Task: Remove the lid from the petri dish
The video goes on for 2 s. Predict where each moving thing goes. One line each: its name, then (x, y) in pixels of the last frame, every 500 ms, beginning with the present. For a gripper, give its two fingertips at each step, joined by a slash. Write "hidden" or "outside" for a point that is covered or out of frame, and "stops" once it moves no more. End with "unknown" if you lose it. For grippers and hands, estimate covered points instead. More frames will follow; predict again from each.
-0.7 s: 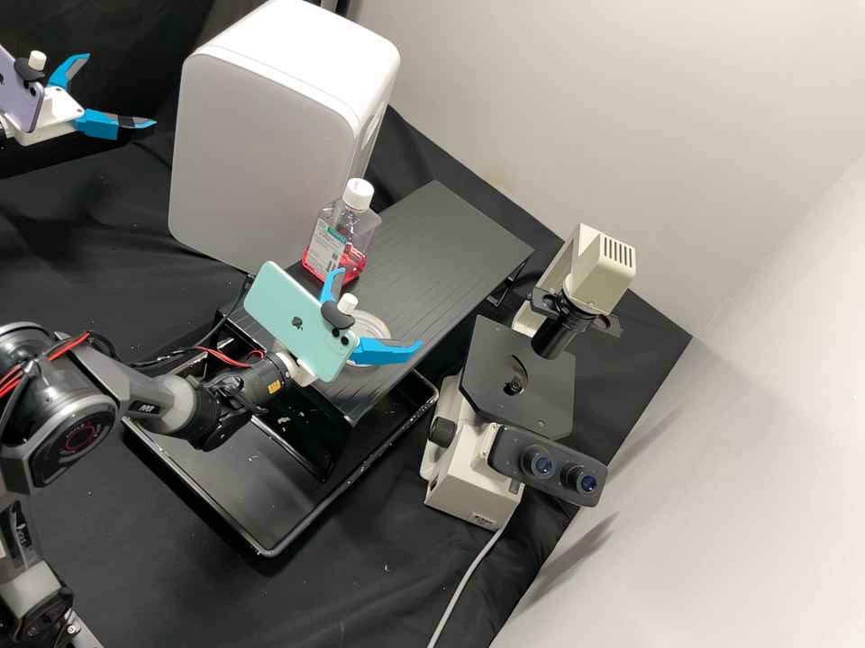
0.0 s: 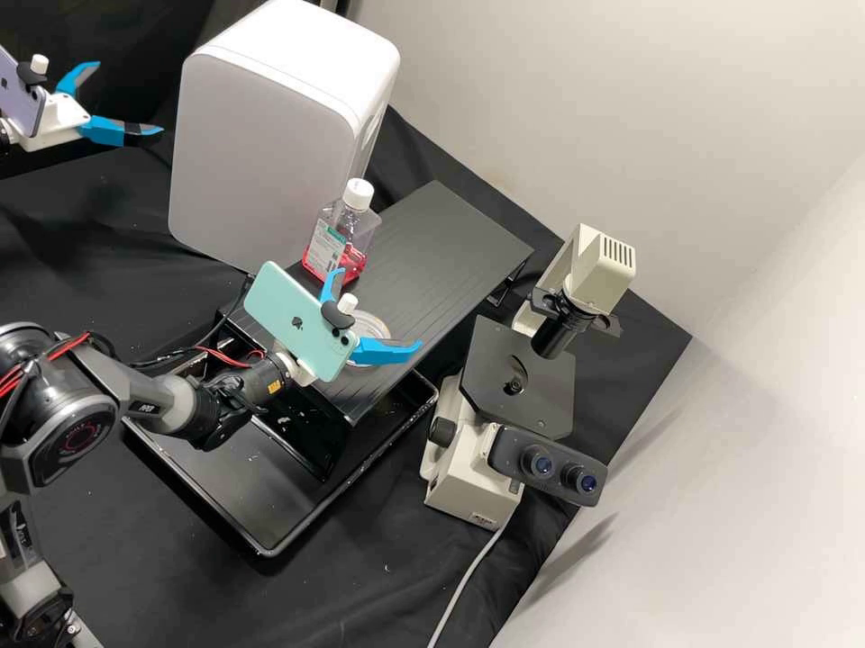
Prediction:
robot's left gripper: (157, 140)/(100, 78) (140, 215)/(120, 148) (108, 288)/(119, 214) (101, 302)/(120, 225) (108, 331)/(129, 250)

